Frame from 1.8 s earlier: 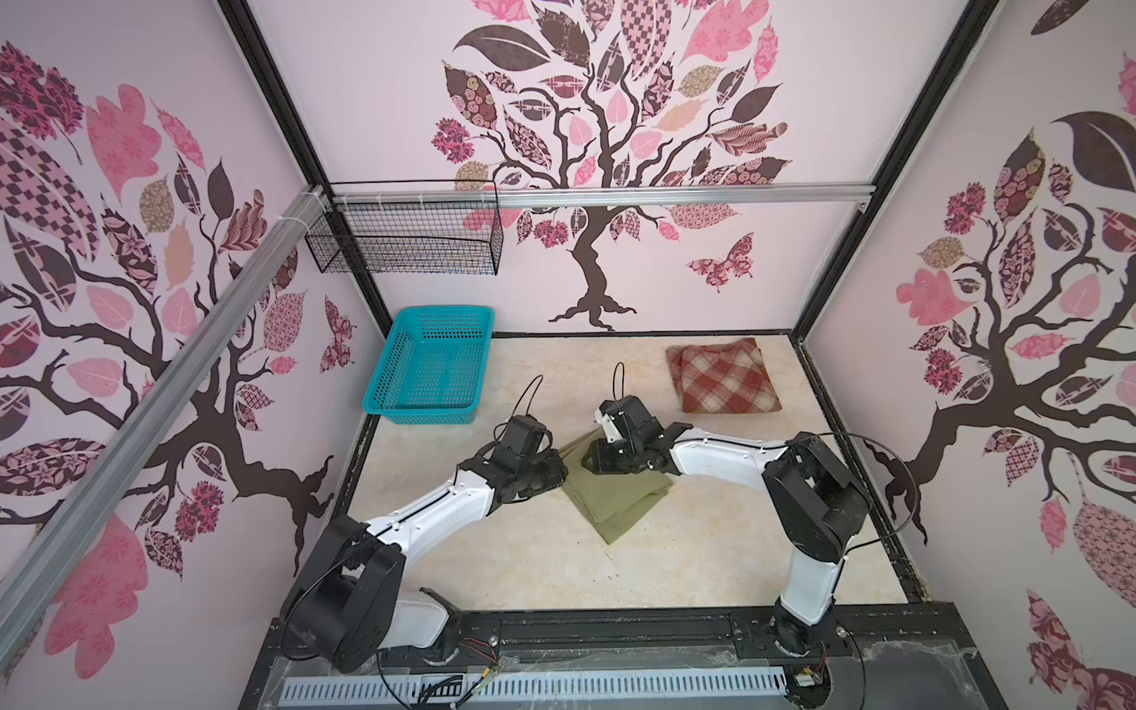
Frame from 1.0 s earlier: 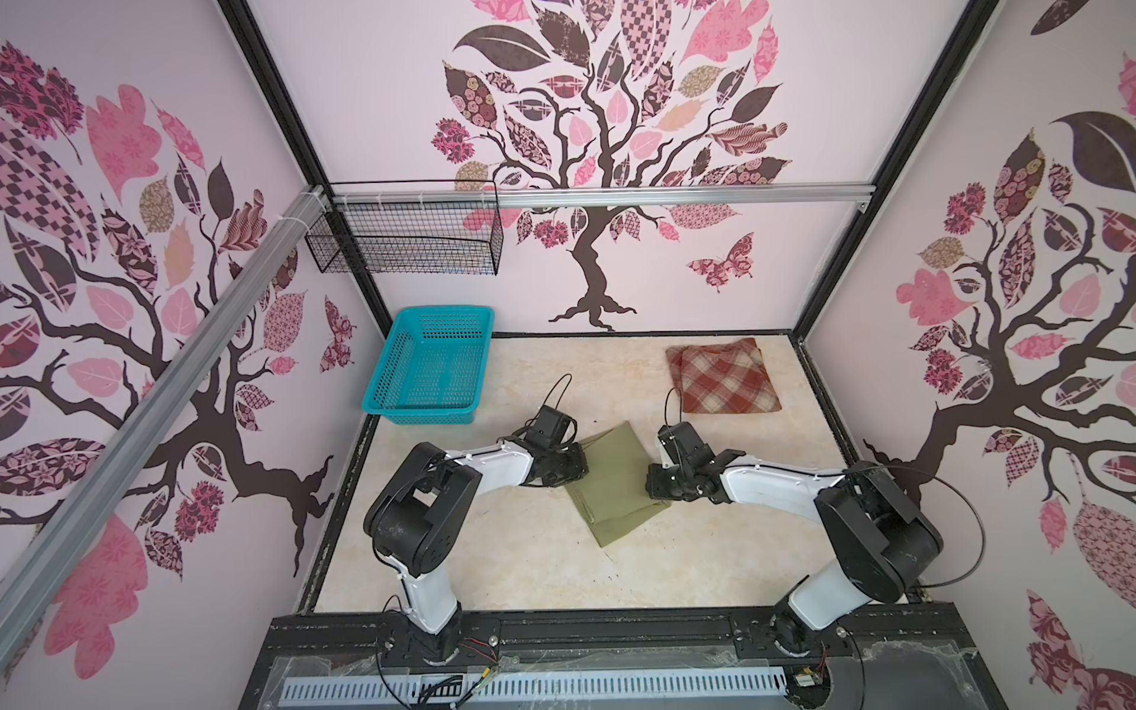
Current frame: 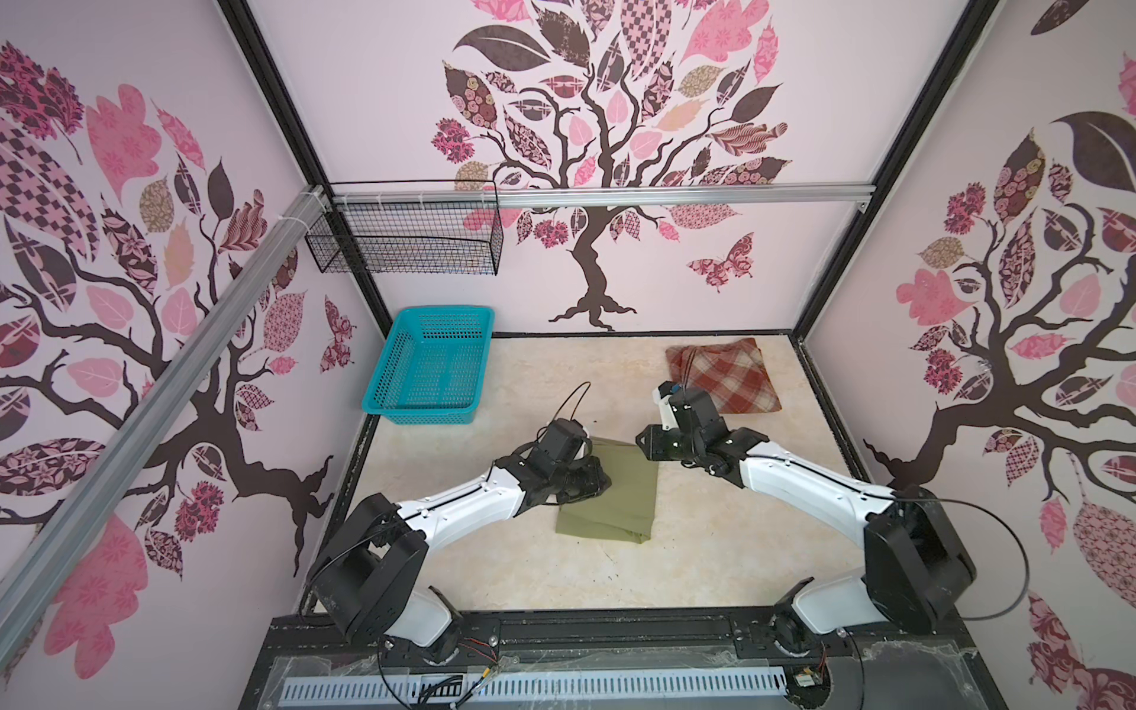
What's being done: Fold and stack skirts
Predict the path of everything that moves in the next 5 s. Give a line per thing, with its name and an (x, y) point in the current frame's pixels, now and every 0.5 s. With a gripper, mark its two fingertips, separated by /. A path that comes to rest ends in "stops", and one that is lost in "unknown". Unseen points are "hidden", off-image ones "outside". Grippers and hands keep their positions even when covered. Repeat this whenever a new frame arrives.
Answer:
robot's left gripper: (606, 484)/(610, 483) (593, 514)/(596, 512) (574, 496)/(577, 495) (583, 474)/(586, 473) (597, 514)/(601, 514) (581, 521)/(584, 520) (568, 507)/(570, 506) (567, 512)/(571, 510) (572, 506)/(576, 505) (597, 488)/(601, 487) (609, 496)/(613, 496)
robot's right gripper: (639, 436)/(647, 435) (637, 460)/(644, 460) (651, 487)/(658, 488) (627, 494)/(637, 495) (633, 463)/(643, 462) (638, 481)/(644, 480) (637, 489)/(642, 489) (630, 455)/(634, 455) (635, 459)/(642, 461) (655, 484)/(673, 490) (654, 491)/(671, 498)

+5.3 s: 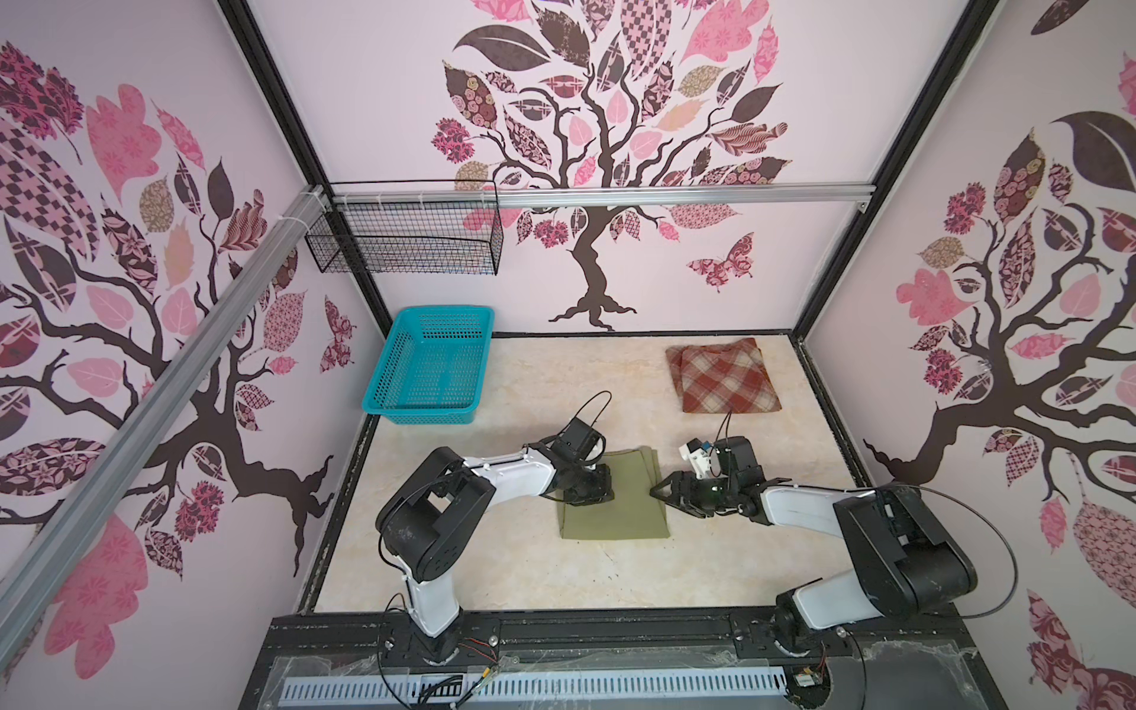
olive green skirt: (611, 493) (611, 493) (611, 493) (612, 492) (612, 493) (612, 493) (613, 493) (615, 491) (617, 486) (622, 462) (637, 422)
robot's left gripper: (610, 498)/(613, 497) (610, 498)/(613, 497) (610, 497)/(613, 497) (610, 497)/(613, 497) (610, 497)/(613, 497) (611, 497)/(614, 496) (611, 497)/(615, 496) (611, 497)/(615, 496) (607, 486)/(610, 485) (588, 457)/(590, 456) (580, 458)/(583, 457)
robot's right gripper: (651, 492)/(666, 498) (651, 493)/(663, 499) (647, 490)/(657, 496) (652, 482)/(665, 487) (644, 477)/(655, 481) (645, 479)/(656, 484) (642, 480)/(652, 484) (641, 481)/(649, 484) (649, 483)/(650, 484) (651, 445)/(652, 446) (657, 407)/(658, 407)

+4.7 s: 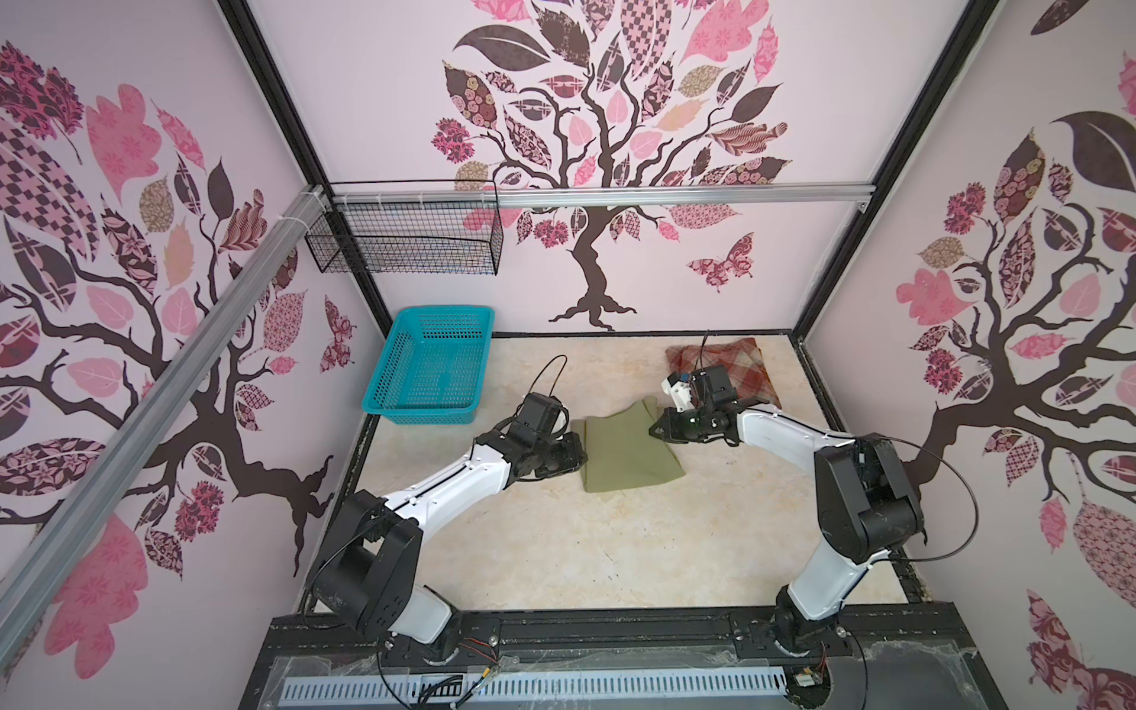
olive green skirt: (625, 447) (646, 406) (667, 373) (682, 356) (704, 351) (714, 359) (714, 366) stops
robot's right gripper: (652, 428)/(653, 428) (666, 389)/(667, 389) (682, 349)/(683, 349) (700, 333)/(700, 333) (727, 329)/(727, 329) (738, 347)/(738, 347) (744, 352)/(744, 353) (747, 352)/(747, 352) (747, 360)/(748, 361) (750, 365)/(750, 366) (748, 360)/(766, 367)

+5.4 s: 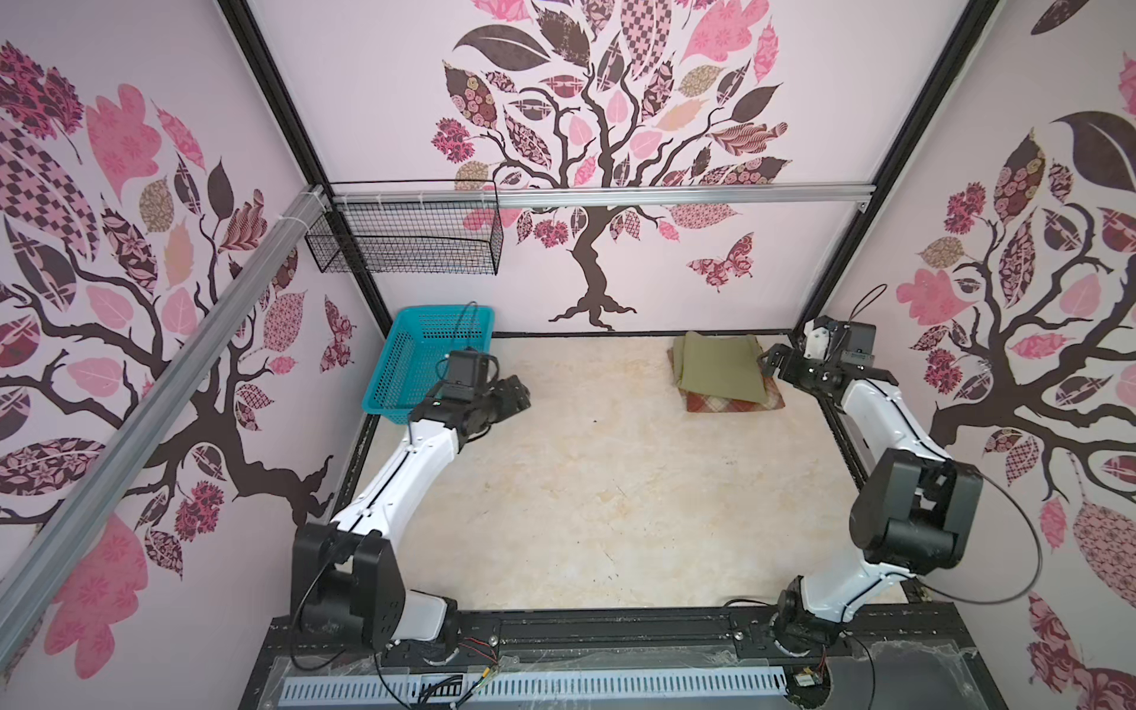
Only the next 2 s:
robot's left gripper: (495, 409)/(526, 393) (398, 447)/(433, 422) (412, 441)/(447, 425) (430, 425)/(465, 418) (437, 427)/(478, 421)
robot's right gripper: (763, 359)/(797, 373) (736, 432)/(775, 444) (731, 429)/(772, 438) (730, 419)/(771, 425) (728, 416)/(770, 420)

